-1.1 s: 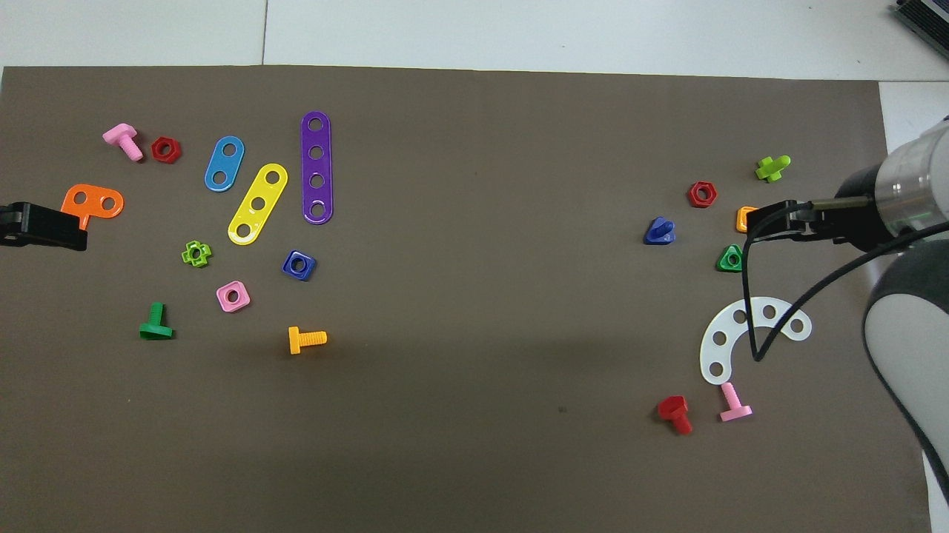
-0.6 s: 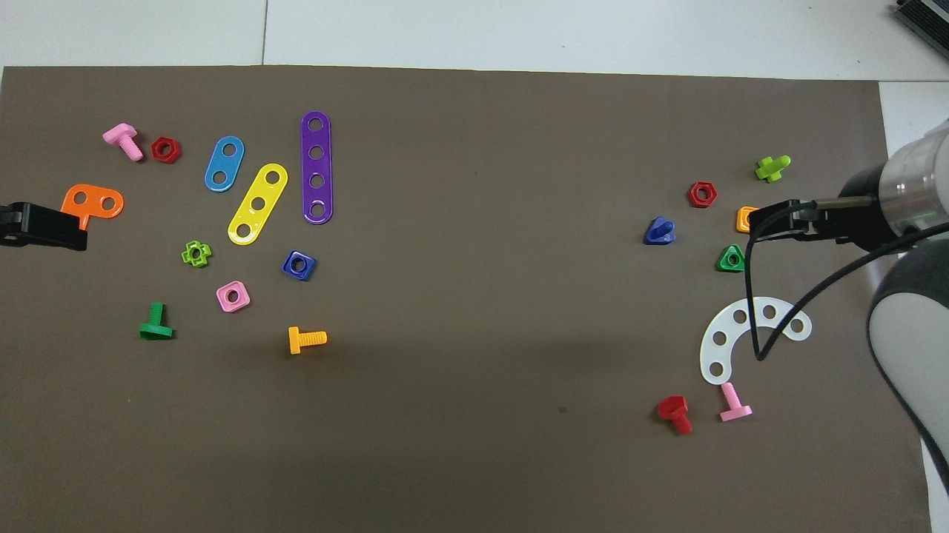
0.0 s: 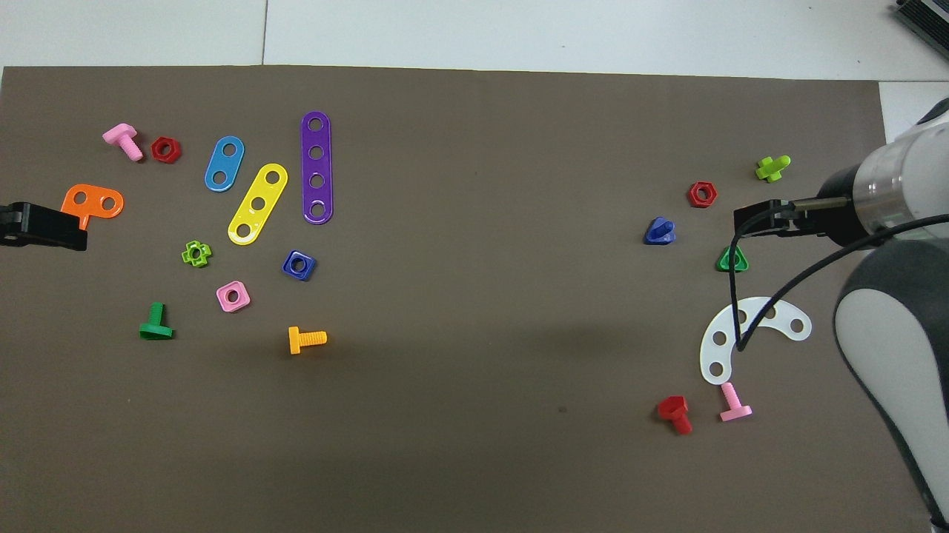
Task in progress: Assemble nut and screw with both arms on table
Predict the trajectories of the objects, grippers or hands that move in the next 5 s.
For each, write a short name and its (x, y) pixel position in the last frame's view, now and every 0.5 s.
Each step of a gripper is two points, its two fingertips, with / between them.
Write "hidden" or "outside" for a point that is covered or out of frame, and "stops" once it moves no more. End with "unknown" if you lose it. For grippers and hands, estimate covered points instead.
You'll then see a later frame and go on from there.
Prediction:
blue triangular-head screw: (660, 231) (660, 231) (660, 231) (660, 231) (660, 231) (660, 231) (652, 233) (620, 236) (515, 266) hidden hidden
robot's left gripper: (76, 238)/outside (76, 238)/outside (76, 238)/outside (76, 238)/outside (77, 238)/outside (95, 238)/(10, 237) (100, 243)/(16, 243) (165, 234)/(99, 232) (265, 225)/(215, 218) (300, 251)/(260, 232) (319, 276)/(284, 253)
robot's right gripper: (819, 226)/(743, 228) (770, 212)/(705, 213) (724, 210)/(675, 211) (704, 213)/(658, 214) (681, 225)/(642, 227) (678, 225)/(646, 229) (667, 226)/(657, 228) (599, 236)/(589, 236) (509, 274)/(499, 273) (488, 295)/(475, 293) (527, 284)/(474, 274)

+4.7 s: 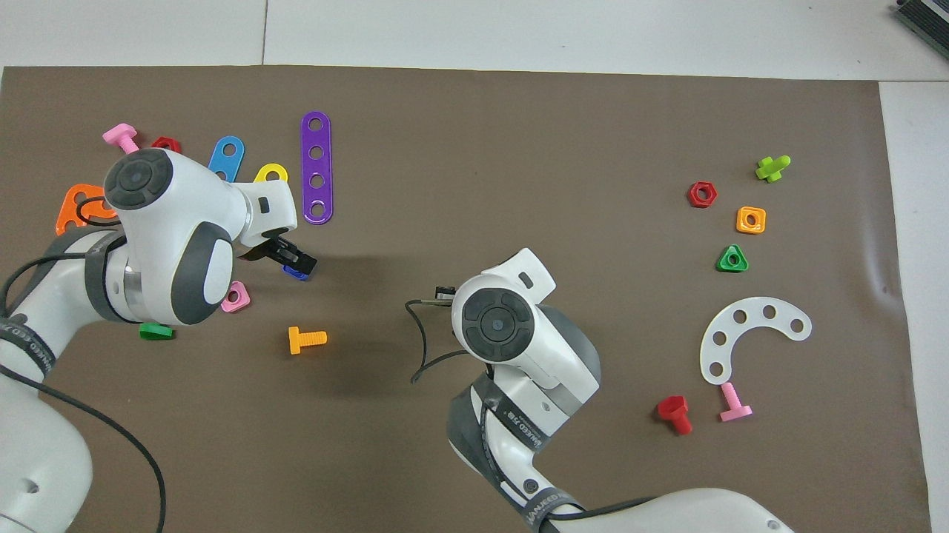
blue square nut: (300, 265) (301, 266) (305, 268) (336, 264) (412, 266) (476, 286) hidden hidden (482, 312) stops
robot's left gripper: (306, 258)/(269, 238) (320, 281)/(285, 258) (313, 278)/(292, 263) (318, 270)/(295, 261) (419, 268)/(392, 270) (488, 291)/(460, 296) (496, 302)/(470, 306) (497, 310)/(471, 315) (493, 268)/(439, 280) (247, 190)/(186, 214) (134, 225)/(65, 243)
robot's right gripper: (495, 296)/(468, 293) (554, 275)/(497, 261) (667, 237)/(604, 217) (780, 218)/(706, 209) (843, 207)/(760, 206) (867, 213)/(787, 212) (859, 220)/(779, 220) (862, 217)/(782, 223) (863, 240)/(783, 246) (866, 252)/(785, 253) (867, 240)/(786, 242)

